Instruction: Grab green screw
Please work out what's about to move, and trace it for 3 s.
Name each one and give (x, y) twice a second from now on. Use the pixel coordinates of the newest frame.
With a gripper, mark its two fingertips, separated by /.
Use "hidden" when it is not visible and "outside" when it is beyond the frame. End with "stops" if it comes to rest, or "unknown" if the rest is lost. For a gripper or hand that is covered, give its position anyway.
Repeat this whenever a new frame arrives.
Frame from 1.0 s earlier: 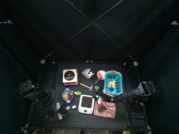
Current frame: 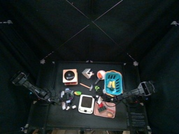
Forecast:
robot's left gripper: (73, 97)/(74, 103) (66, 83)/(69, 89) (68, 86)/(71, 91) (70, 90)/(72, 95) (70, 89)/(72, 95) (72, 89)/(74, 95) (72, 89)/(74, 94)

